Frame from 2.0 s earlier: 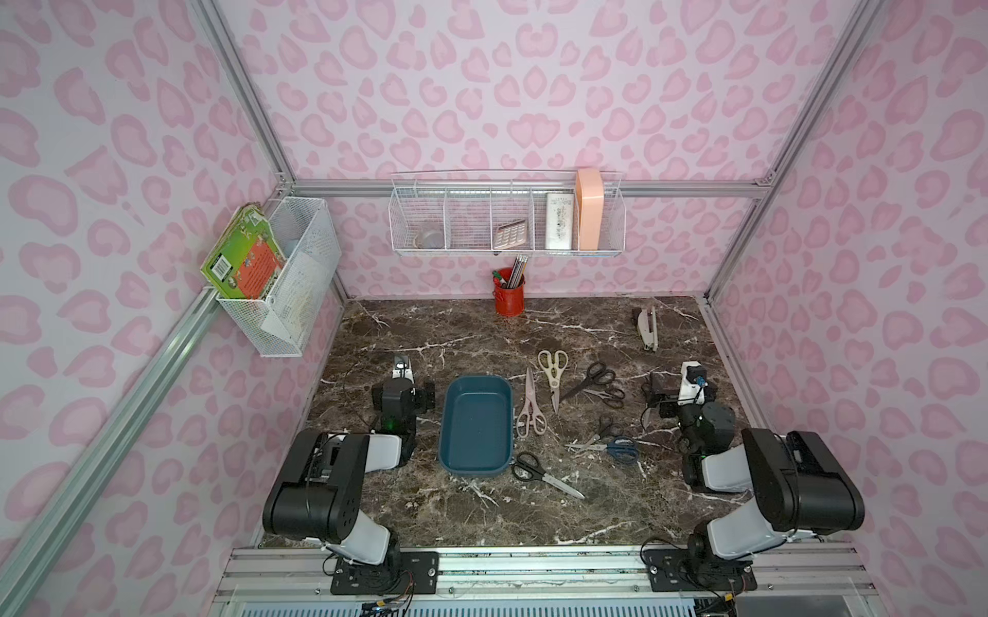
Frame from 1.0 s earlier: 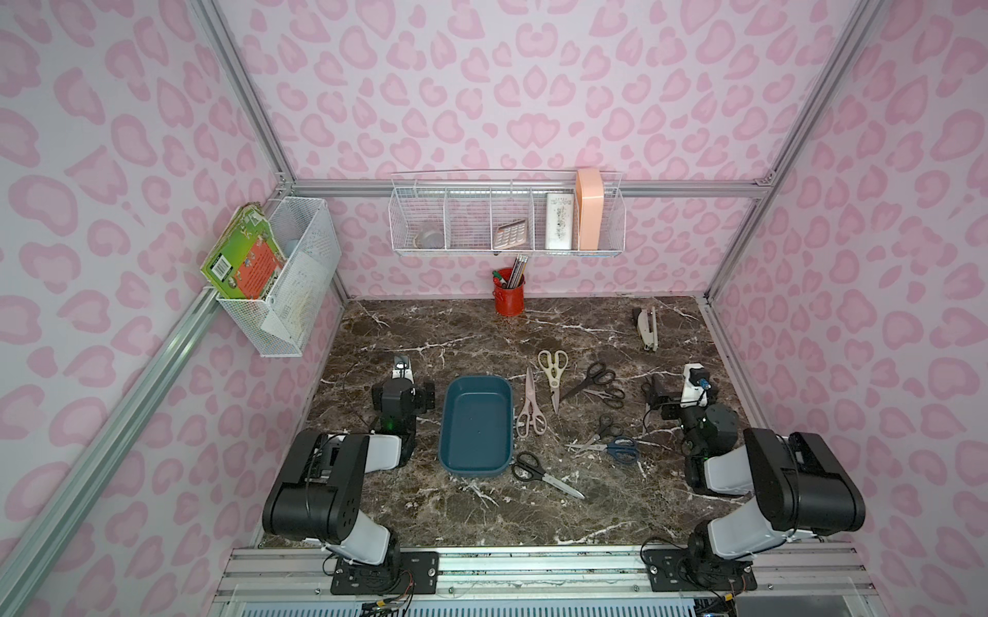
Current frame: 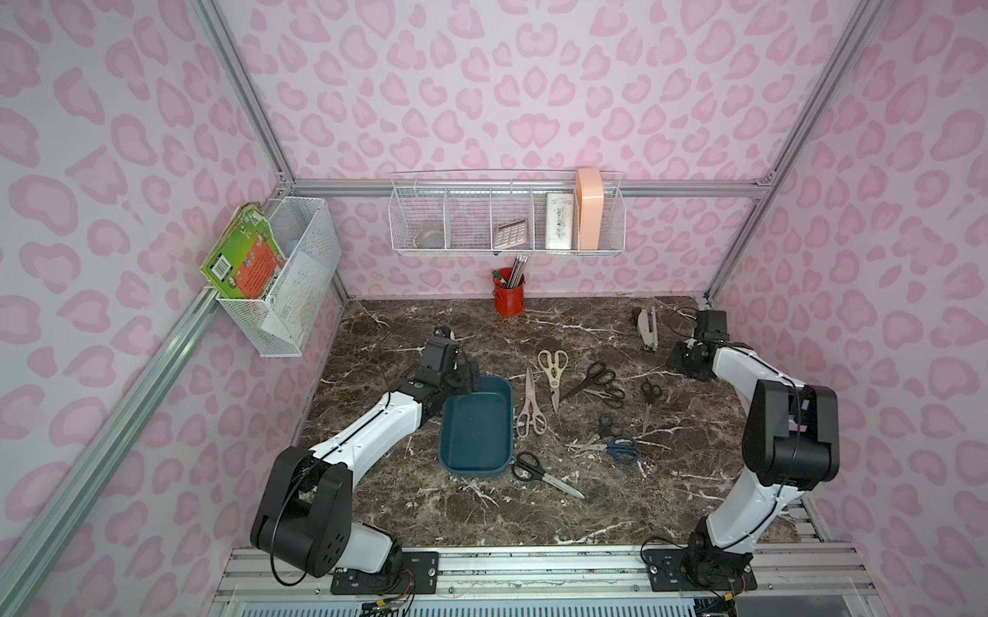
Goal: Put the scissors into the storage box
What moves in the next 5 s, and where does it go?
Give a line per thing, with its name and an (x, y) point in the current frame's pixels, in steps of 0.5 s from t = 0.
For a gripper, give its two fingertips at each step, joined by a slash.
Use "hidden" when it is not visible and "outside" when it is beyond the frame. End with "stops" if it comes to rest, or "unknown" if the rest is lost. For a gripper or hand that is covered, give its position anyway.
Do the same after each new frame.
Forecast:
small black-handled scissors: (650, 401) (650, 401) (650, 401) (650, 401) (628, 392) (570, 390) (497, 409) (468, 416) stops
left gripper: (448, 355)/(476, 373) (459, 358)/(483, 381) (459, 358)/(483, 382) (459, 359)/(482, 383) (452, 355)/(473, 378) (438, 350)/(455, 372) (424, 349)/(436, 372) (421, 349)/(432, 372) (441, 353)/(450, 372) (475, 356)/(483, 373) (474, 356)/(482, 373)
right gripper: (670, 364)/(681, 352) (645, 387)/(658, 392) (646, 391)/(657, 393) (648, 392)/(654, 393) (626, 380)/(631, 382) (568, 377)/(572, 379) (497, 399)/(502, 401) (481, 396)/(487, 406) (547, 364)/(549, 380) (598, 374)/(602, 388) (602, 381)/(607, 393)

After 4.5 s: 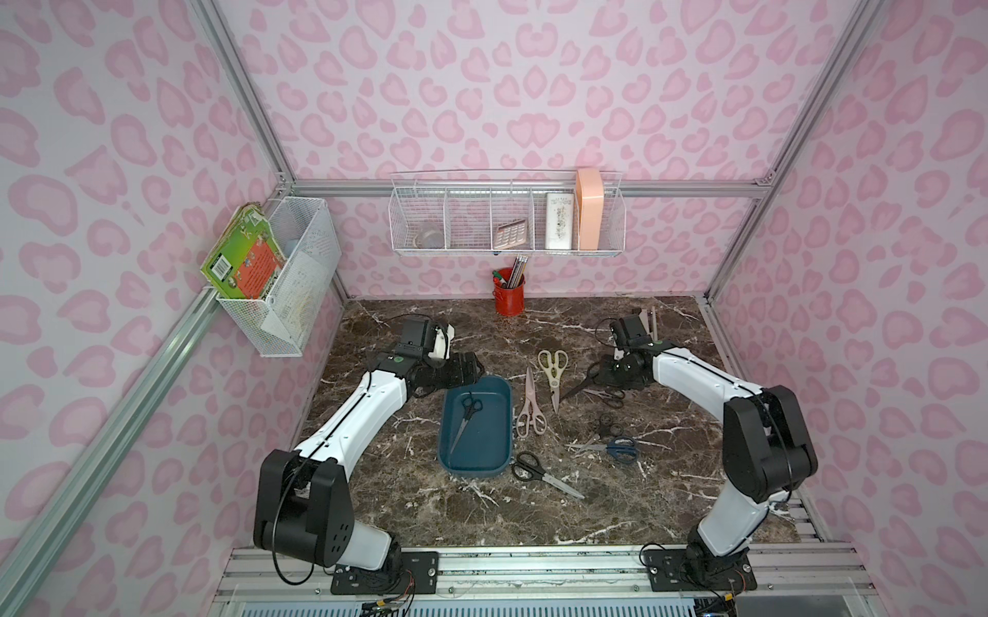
medium black-handled scissors: (607, 395) (607, 395) (607, 395) (604, 409) (601, 410) (601, 408) (602, 406) (602, 406) (606, 409) (571, 400) (502, 404)
left gripper: (476, 356)/(483, 373) (474, 356)/(482, 373) (473, 355)/(480, 372) (471, 355)/(478, 372) (469, 355)/(477, 372) (469, 355)/(477, 372) (469, 355)/(477, 372) (469, 355)/(477, 372) (466, 354)/(474, 372) (452, 350)/(459, 370) (428, 346)/(435, 369)
right gripper: (597, 373)/(602, 387) (602, 380)/(607, 393) (606, 387)/(612, 398) (604, 398)/(610, 406) (605, 391)/(613, 403) (604, 396)/(611, 407) (603, 402)/(610, 410) (605, 405)/(610, 410) (611, 411)/(616, 416) (578, 400)/(583, 404) (511, 408)/(516, 413)

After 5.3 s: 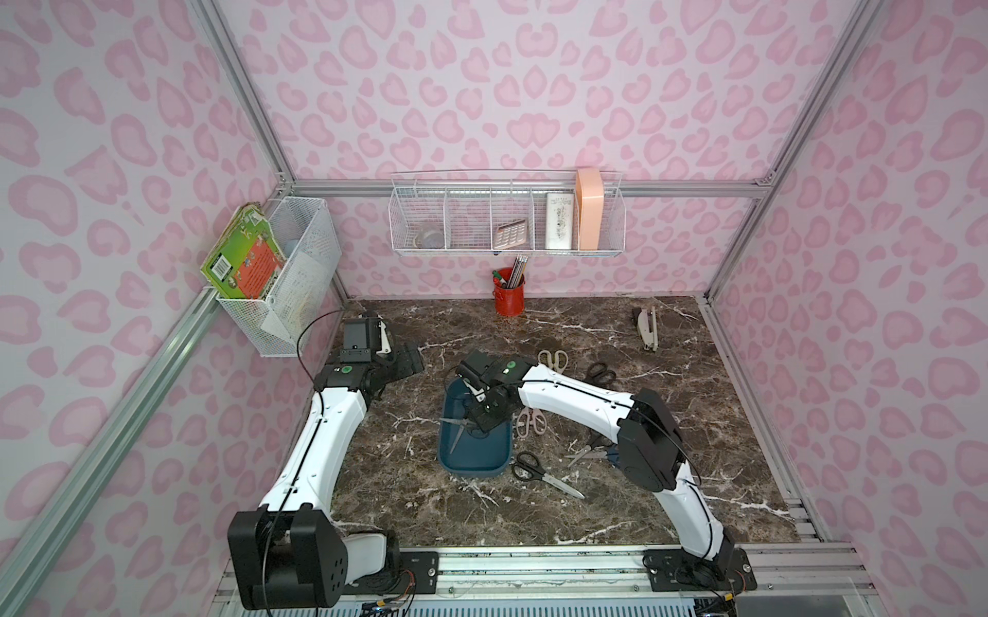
pink scissors: (531, 407) (531, 407) (531, 407) (531, 407) (531, 407) (531, 407) (531, 407) (531, 407) (531, 407) (527, 398) (508, 407)
left gripper: (415, 346)/(423, 369) (412, 346)/(420, 369) (412, 346)/(420, 369) (418, 346)/(426, 369) (433, 347)/(442, 367) stops
right gripper: (480, 426)/(485, 430) (480, 427)/(485, 432) (478, 418)/(487, 426) (507, 392)/(519, 403) (532, 403)/(543, 414) (534, 413)/(544, 423) (533, 418)/(542, 427) (533, 420)/(539, 426) (533, 421)/(537, 426) (532, 414)/(536, 419) (515, 423)/(520, 428)

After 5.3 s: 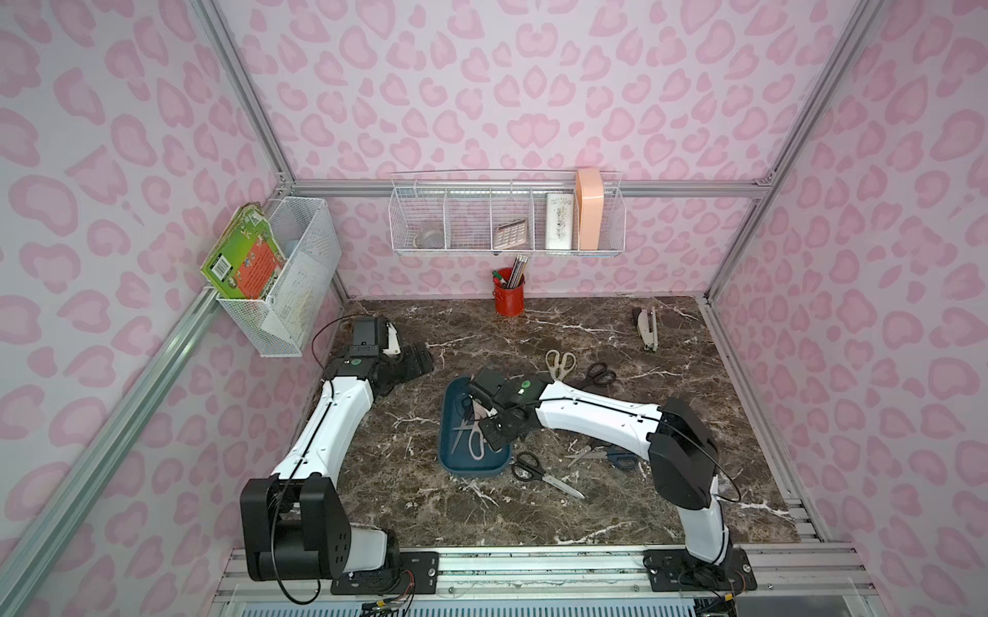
large black-handled scissors with silver blades: (543, 475) (543, 475) (543, 475) (543, 475) (543, 475) (543, 475) (547, 473) (557, 471) (557, 471) (549, 457) (527, 421)
left gripper: (425, 344)/(434, 367) (425, 344)/(434, 367) (425, 345)/(435, 367) (434, 349)/(444, 370) (445, 354)/(455, 373) (445, 356)/(455, 375) (445, 356)/(455, 375) (444, 355)/(455, 374) (443, 353)/(453, 372) (438, 352)/(449, 371) (429, 347)/(440, 367)
right gripper: (491, 444)/(496, 449) (485, 452)/(491, 457) (486, 443)/(497, 450) (520, 435)/(532, 445) (522, 459)/(535, 470) (518, 468)/(531, 478) (529, 467)/(537, 474) (545, 464)/(552, 469) (544, 464)/(551, 469) (537, 451)/(543, 455) (516, 415)/(522, 418)

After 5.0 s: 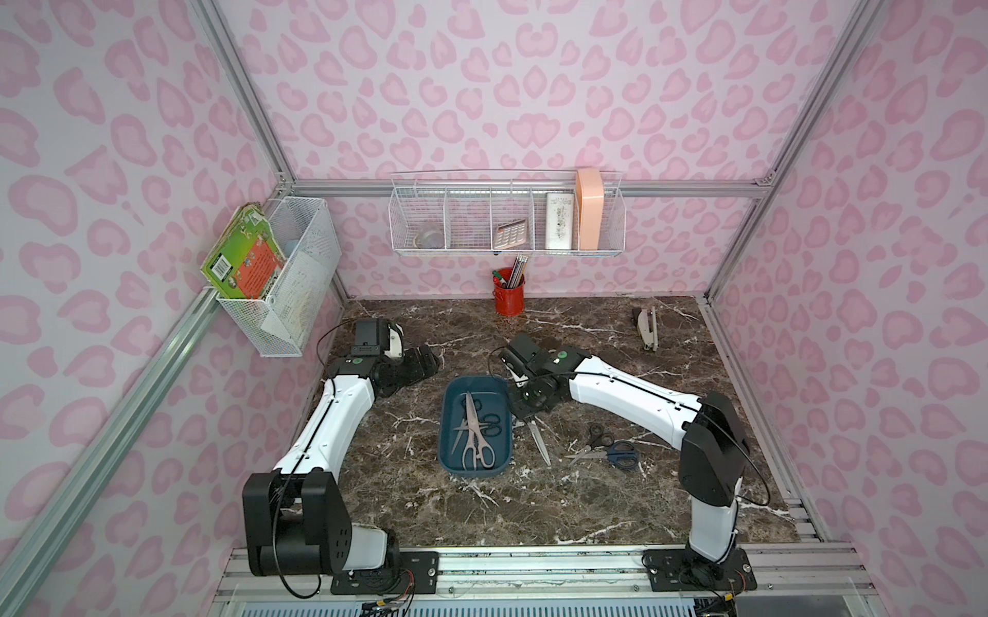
large black-handled scissors with silver blades: (529, 421) (486, 418) (487, 426) stops
left gripper: (429, 347)/(440, 367) (425, 346)/(435, 367) (423, 346)/(434, 367) (424, 346)/(434, 367) (438, 346)/(448, 366) (472, 347)/(481, 366) (474, 355)/(483, 373) (474, 355)/(483, 373) (474, 355)/(483, 373) (472, 355)/(482, 373) (453, 348)/(462, 367)
right gripper: (519, 415)/(525, 418) (474, 412)/(480, 415) (476, 421)/(484, 425) (480, 414)/(491, 422) (512, 379)/(521, 391) (560, 361)/(569, 372) (565, 349)/(577, 355) (563, 358)/(574, 362) (565, 359)/(571, 362) (565, 356)/(571, 359) (557, 351)/(563, 354)

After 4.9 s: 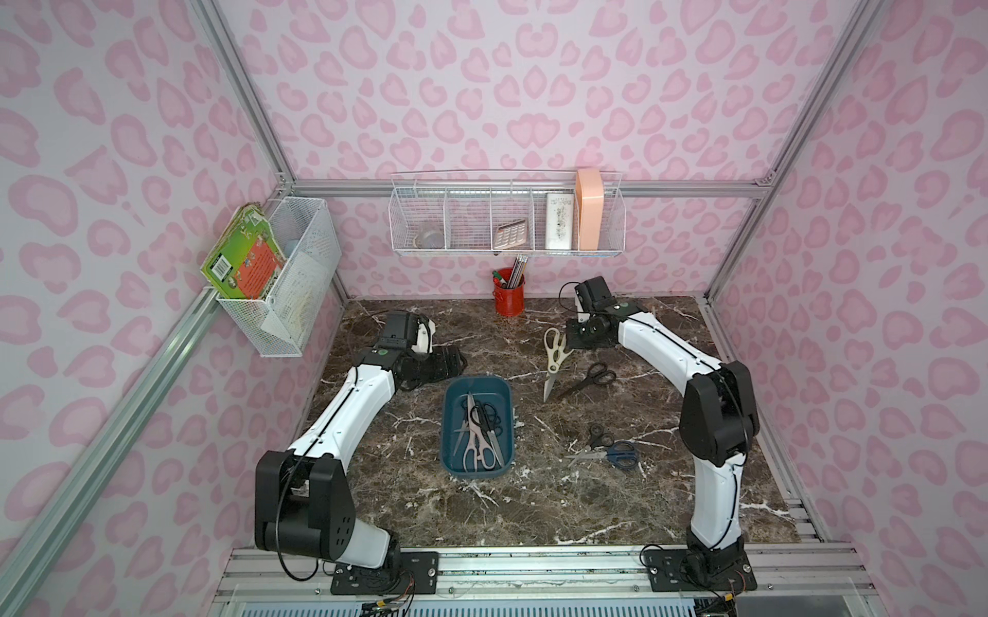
cream-handled scissors: (556, 358) (507, 389) (473, 415) stops
left gripper: (459, 349)/(466, 367) (438, 347)/(447, 366) (437, 347)/(446, 366) (437, 347)/(446, 366) (437, 347)/(446, 366) (437, 347)/(446, 366) (453, 348)/(462, 368) (477, 356)/(486, 375) stops
right gripper: (567, 344)/(573, 347) (520, 376)/(526, 379) (485, 400)/(492, 403) (481, 406)/(488, 410) (478, 399)/(489, 404) (476, 389)/(487, 396) (534, 362)/(541, 374) (586, 359)/(595, 371) (594, 363)/(602, 373) stops

